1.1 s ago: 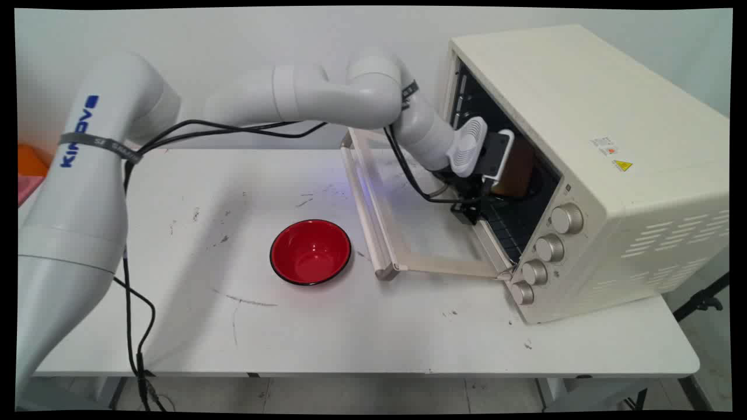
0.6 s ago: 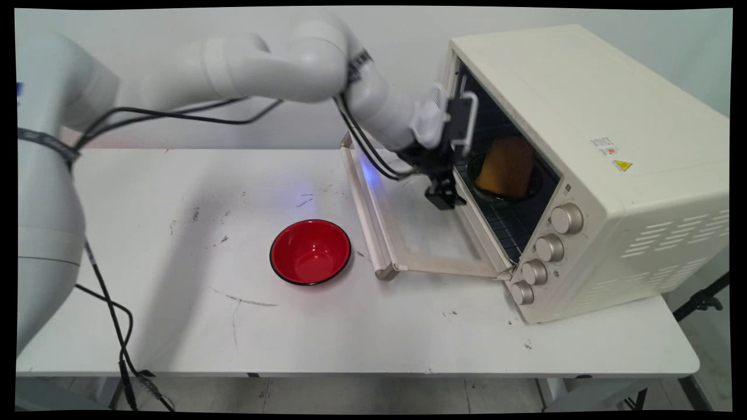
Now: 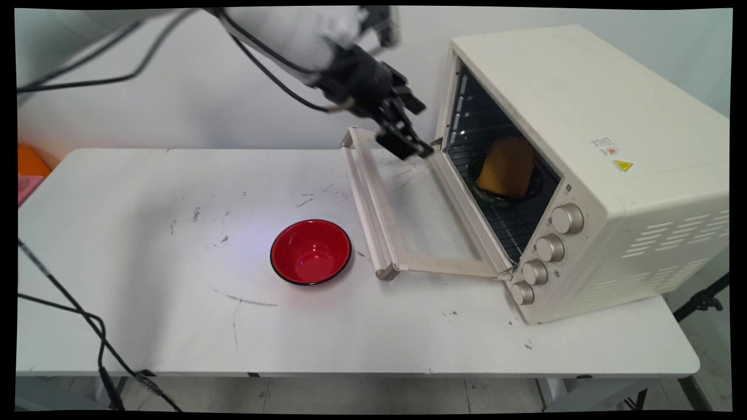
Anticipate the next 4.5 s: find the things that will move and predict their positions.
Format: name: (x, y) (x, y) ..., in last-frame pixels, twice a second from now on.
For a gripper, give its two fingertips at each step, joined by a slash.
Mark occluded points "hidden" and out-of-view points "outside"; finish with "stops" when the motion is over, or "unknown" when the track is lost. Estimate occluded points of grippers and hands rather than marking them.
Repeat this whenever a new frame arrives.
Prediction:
oven door with glass window: (420, 207) (420, 207) (420, 207) (420, 207) (420, 207) (420, 207) (420, 207) (421, 204) (429, 194) (441, 182)
black robot gripper: (428, 153)/(421, 110) (363, 130)/(355, 90) (306, 126)/(302, 89) (283, 138)/(279, 102) (302, 181)/(294, 144) (323, 200)/(316, 171) (343, 215)/(339, 196) (360, 222)/(358, 210) (378, 201)/(376, 191) (398, 175)/(397, 168)

